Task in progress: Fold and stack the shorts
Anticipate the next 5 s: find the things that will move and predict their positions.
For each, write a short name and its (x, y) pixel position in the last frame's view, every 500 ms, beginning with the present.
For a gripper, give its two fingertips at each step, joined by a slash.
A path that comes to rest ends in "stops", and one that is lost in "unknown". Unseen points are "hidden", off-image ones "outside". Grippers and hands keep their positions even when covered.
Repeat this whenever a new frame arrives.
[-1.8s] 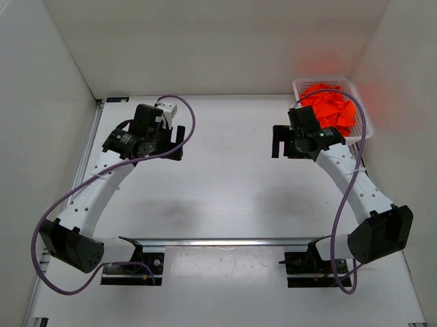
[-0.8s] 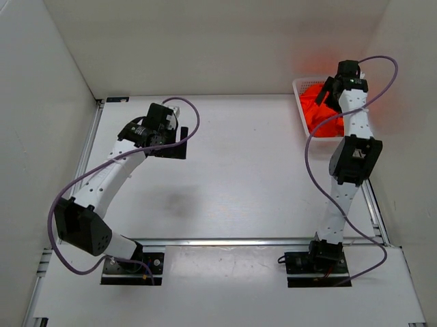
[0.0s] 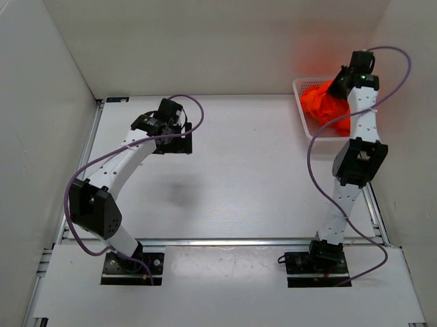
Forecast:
orange shorts: (328, 107) (264, 119) (222, 162) (213, 174) (209, 173) (179, 132) (179, 183) (182, 193) (183, 194) (188, 191) (191, 190)
robot's left gripper: (165, 153)/(188, 152) (132, 136)/(155, 126) (140, 146)/(162, 137) (175, 174)/(195, 168) (190, 164)/(190, 164) (173, 100)/(173, 100) (203, 147)/(216, 145) (146, 162)/(162, 153) (166, 187)/(168, 186) (213, 141)/(213, 141) (208, 152)/(225, 148)
robot's right gripper: (328, 91)/(329, 92) (291, 55)/(294, 55) (260, 160)/(273, 161) (248, 172)/(264, 182) (235, 169)/(235, 169) (248, 90)/(248, 90) (256, 163)/(271, 169) (250, 168)/(269, 171) (243, 172)/(261, 174) (261, 158)/(280, 163) (277, 166)/(297, 171)

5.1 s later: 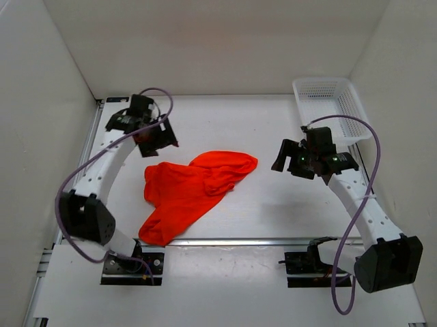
orange shorts: (191, 190) (191, 190) (191, 190) (195, 177) (213, 142) (226, 153) (228, 154) (228, 152) (222, 146) (223, 153) (214, 161)
robot's left gripper: (159, 154)/(179, 145) (153, 182)/(163, 176) (161, 172)/(161, 172) (157, 163)/(157, 163) (163, 126)/(163, 126) (174, 148)/(174, 148) (169, 176)/(187, 168) (182, 161)/(183, 160) (175, 129)/(176, 128) (162, 128)/(163, 127) (154, 132)/(169, 125)
robot's right gripper: (272, 167)/(292, 172) (228, 188)/(248, 185) (162, 222)/(178, 209) (199, 194)/(199, 194) (283, 117)/(287, 118) (290, 142)/(290, 142) (262, 170)/(280, 178) (245, 166)/(245, 166) (271, 130)/(271, 130) (305, 115)/(305, 115) (264, 129)/(285, 132)

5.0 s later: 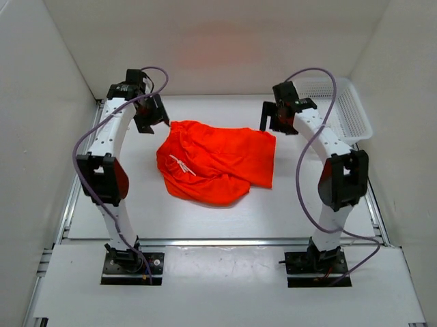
orange shorts: (214, 161) (214, 161) (216, 161) (220, 163) (225, 168) (224, 167) (224, 167) (221, 164) (219, 161) (219, 121) (228, 142)
robot's left gripper: (154, 132)/(169, 125) (167, 164)/(185, 159) (177, 161)/(177, 161) (176, 132)/(176, 132) (181, 137)/(184, 135) (184, 144)/(202, 137) (195, 148)/(198, 147) (192, 138)/(194, 137) (189, 134)/(192, 133) (167, 88)/(170, 86) (162, 151)/(181, 142)
robot's right gripper: (264, 130)/(285, 133) (236, 182)/(257, 185) (231, 193)/(231, 193) (267, 157)/(267, 157) (272, 146)/(287, 149) (274, 178)/(289, 182) (268, 187)/(284, 194) (265, 189)/(278, 201) (265, 186)/(265, 186) (275, 88)/(275, 88) (279, 156)/(294, 166)

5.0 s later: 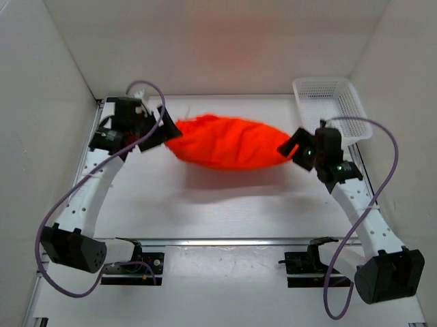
orange shorts: (228, 142) (234, 170) (234, 170) (233, 162) (227, 119) (218, 143) (214, 175) (210, 184) (210, 184) (210, 184) (207, 178)
robot's left gripper: (161, 143)/(180, 133) (170, 191)/(183, 183) (184, 208)/(188, 206) (185, 200)/(185, 200) (173, 82)/(174, 82) (168, 156)/(168, 156) (165, 204)/(166, 203) (147, 201)/(165, 185) (138, 167)/(154, 153) (148, 161)/(158, 153) (157, 141)/(157, 141)
robot's right gripper: (279, 148)/(293, 158) (283, 183)/(298, 194) (277, 197)/(291, 209) (278, 196)/(278, 196) (287, 81)/(287, 81) (280, 162)/(280, 162) (280, 207)/(280, 207) (279, 198)/(298, 207) (248, 123)/(266, 127) (235, 123)/(251, 126) (244, 130)/(244, 130)

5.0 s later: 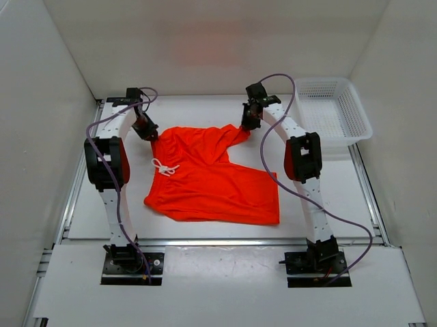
orange shorts: (207, 178) (208, 180) (208, 181) (208, 181) (210, 175) (212, 176) (212, 176) (212, 176) (212, 176) (211, 169) (211, 162)
robot's left gripper: (157, 141)/(157, 141) (155, 141)/(155, 141) (155, 142)/(155, 142) (156, 141)/(156, 141) (156, 132)/(156, 132) (159, 128)/(159, 128) (160, 129)/(160, 129) (160, 130)/(160, 130) (157, 130)/(157, 130) (153, 120)/(153, 120) (157, 118)/(157, 118)
robot's right gripper: (244, 130)/(244, 130) (253, 155)/(264, 156) (255, 136)/(273, 139) (254, 154)/(260, 155) (268, 134)/(268, 134) (268, 148)/(287, 150) (258, 134)/(274, 135) (258, 148)/(261, 148) (269, 140)/(269, 140) (276, 123)/(276, 123) (268, 105)/(283, 109)

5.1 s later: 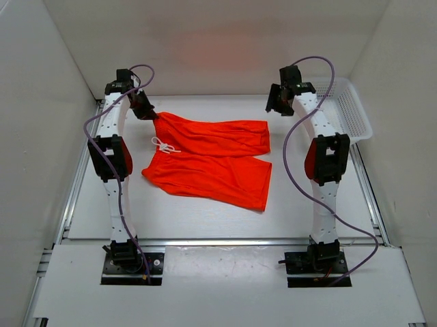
orange shorts: (211, 160) (211, 160) (211, 160) (211, 159) (213, 156) (214, 154) (212, 160) (206, 174) (207, 177) stops
robot's left gripper: (157, 118)/(157, 118) (160, 117)/(160, 117) (160, 118)/(160, 118) (160, 118)/(160, 118) (162, 119)/(162, 119) (164, 114)/(164, 114) (161, 114)/(161, 114) (135, 175)/(152, 162) (133, 176)/(150, 164) (149, 174)/(149, 174) (150, 160)/(150, 160)
robot's right gripper: (268, 112)/(281, 115) (256, 131)/(265, 133) (257, 138)/(257, 138) (268, 119)/(268, 119) (273, 107)/(273, 107) (274, 106)/(274, 106) (276, 117)/(276, 117) (257, 208)/(272, 207) (259, 191)/(276, 196) (249, 204)/(265, 213) (255, 205)/(255, 205)

